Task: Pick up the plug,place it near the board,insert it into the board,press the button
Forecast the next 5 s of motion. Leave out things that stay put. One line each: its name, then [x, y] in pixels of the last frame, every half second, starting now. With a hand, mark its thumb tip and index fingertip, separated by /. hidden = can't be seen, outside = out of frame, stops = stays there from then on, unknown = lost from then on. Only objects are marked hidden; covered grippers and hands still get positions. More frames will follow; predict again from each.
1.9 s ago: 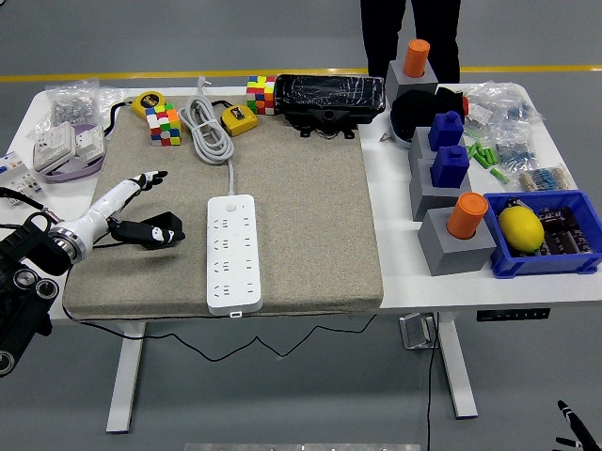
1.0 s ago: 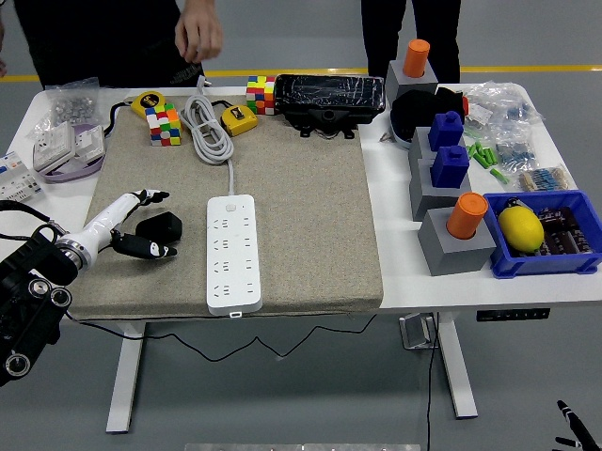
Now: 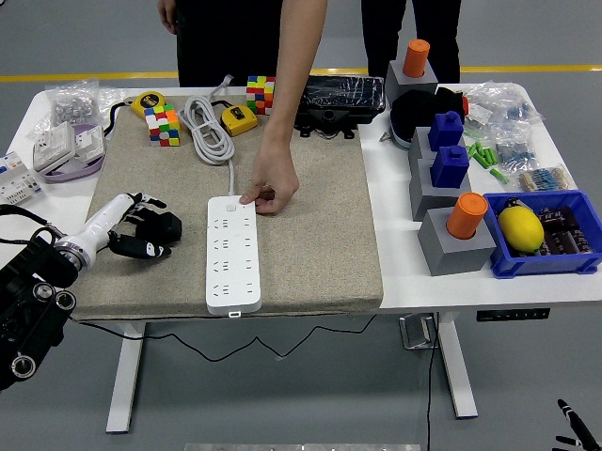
black power adapter plug: [160, 228] [160, 230] [160, 230] [158, 226] [158, 224] [162, 210] [191, 205] [212, 220] [220, 228] [220, 230] [209, 231]
left robot hand: [170, 252] [168, 253] [167, 251] [165, 246] [165, 243] [171, 230] [198, 225] [217, 241] [224, 250] [225, 251] [214, 250]
human hand on the right: [241, 201]/[257, 202] [240, 202]/[256, 203] [208, 193]/[257, 216] [207, 204]/[255, 215] stops

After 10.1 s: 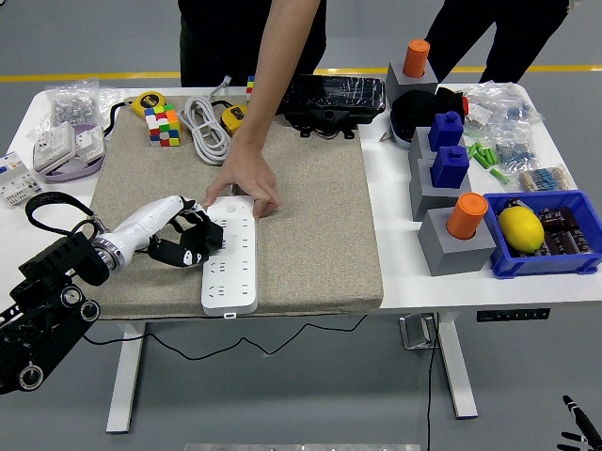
left robot hand: [208, 257] [209, 258] [209, 258] [211, 260] [212, 229] [192, 178] [177, 183] [210, 210] [220, 230] [231, 238] [230, 242]

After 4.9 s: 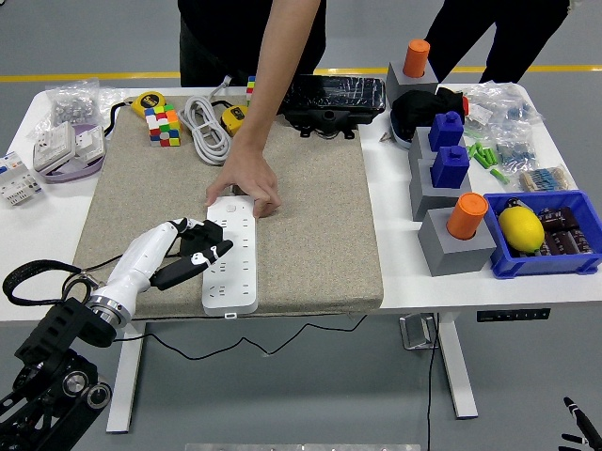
black power adapter plug: [202, 240] [201, 240] [201, 240] [209, 240] [215, 240] [217, 239] [215, 237] stops
left robot hand: [232, 243] [221, 239] [225, 242] [241, 248] [254, 252] [263, 257] [263, 252] [253, 228] [240, 214] [219, 194] [233, 214]
human hand on the right: [206, 205]/[255, 216] [206, 205]/[255, 216] [206, 205]/[255, 216] [209, 205]/[258, 216] [211, 205]/[261, 215] [210, 205]/[260, 215] [208, 205]/[258, 215] [208, 203]/[257, 216] [213, 165]/[258, 184] [255, 36]/[270, 43] [315, 60]/[322, 57]

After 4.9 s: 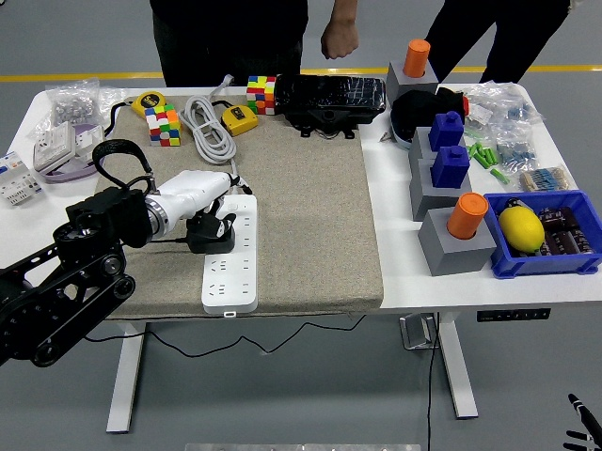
left robot hand: [234, 216] [226, 206] [215, 206] [216, 210] [217, 210] [214, 190] [228, 179] [221, 183] [207, 195] [212, 203] [214, 220]
right robot hand: [570, 396]/[566, 432] [571, 393]/[566, 430] [575, 389]/[571, 427] [578, 388]/[574, 426] [581, 387]/[576, 425] [584, 385]/[578, 422] [587, 382]/[581, 419] [588, 380]/[582, 417] [588, 380]/[582, 417] [586, 383]/[581, 421] [587, 385]/[582, 422]
human hand on the right: [325, 57]/[332, 55] [276, 70]/[284, 65] [268, 60]/[277, 58] [266, 61]/[275, 58] [265, 62]/[274, 58] [266, 62]/[274, 58] [266, 62]/[274, 58] [266, 61]/[275, 58] [267, 62]/[275, 59] [268, 65]/[277, 62] [270, 66]/[279, 64]
human hand on the left: outside outside outside outside outside outside outside [115, 25]/[107, 33] [119, 29]/[117, 36] [124, 33]/[127, 39] [125, 34]/[129, 40]

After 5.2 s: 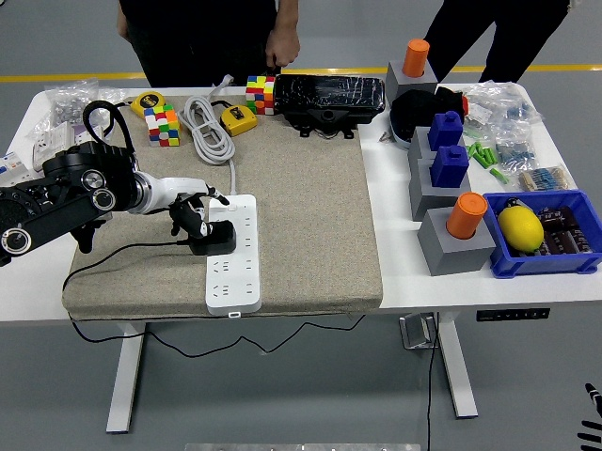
left robot hand: [212, 230] [226, 239] [230, 232] [226, 238] [223, 241] [222, 241] [227, 241] [227, 240] [230, 232] [236, 212] [216, 119]
human hand on the right: [270, 67]/[279, 65] [272, 69]/[281, 66] [270, 68]/[279, 66] [271, 69]/[280, 66] [269, 69]/[279, 67] [266, 63]/[277, 64] [268, 66]/[278, 66] [267, 66]/[278, 67] [267, 60]/[276, 62] [258, 54]/[265, 59] [276, 67]/[283, 70]

